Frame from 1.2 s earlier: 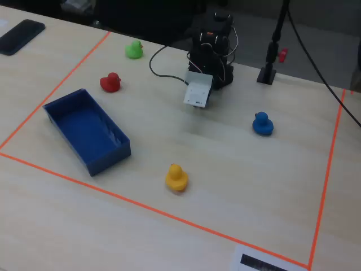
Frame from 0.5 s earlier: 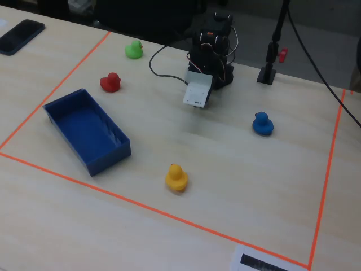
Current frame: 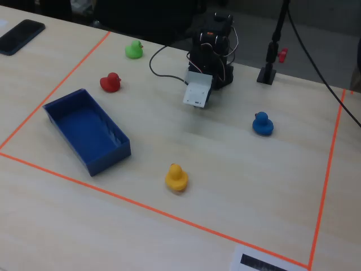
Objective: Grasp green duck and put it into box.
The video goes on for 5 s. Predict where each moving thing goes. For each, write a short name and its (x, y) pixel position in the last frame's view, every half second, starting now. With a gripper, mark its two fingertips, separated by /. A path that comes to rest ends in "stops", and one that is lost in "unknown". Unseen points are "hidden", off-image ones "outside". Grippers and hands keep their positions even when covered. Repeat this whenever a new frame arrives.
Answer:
gripper: (197, 107)/(199, 108) (197, 107)/(199, 108) (198, 107)/(198, 107) (186, 98)/(186, 98) (96, 40)/(99, 48) (130, 6)/(122, 17) (148, 28)/(138, 39) (141, 34)/(130, 44) (141, 40)/(132, 52) (140, 45)/(131, 57) (135, 47)/(127, 59)

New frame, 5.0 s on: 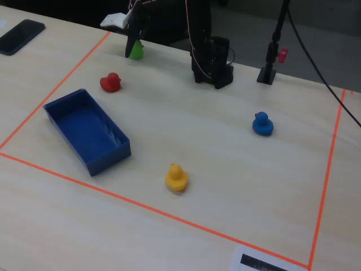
green rubber duck: (135, 51) (135, 51) (135, 51) (131, 47) (111, 36) (89, 65) (88, 111) (87, 133) (89, 138) stops
gripper: (135, 47)/(127, 59) (136, 48)/(128, 59) (137, 47)/(132, 54) (136, 46)/(135, 48) (106, 28)/(104, 30) (88, 66)/(88, 68) (87, 110)/(89, 112) (84, 128)/(87, 132) (87, 119)/(93, 127) (180, 99)/(182, 100) (197, 107)/(199, 108)

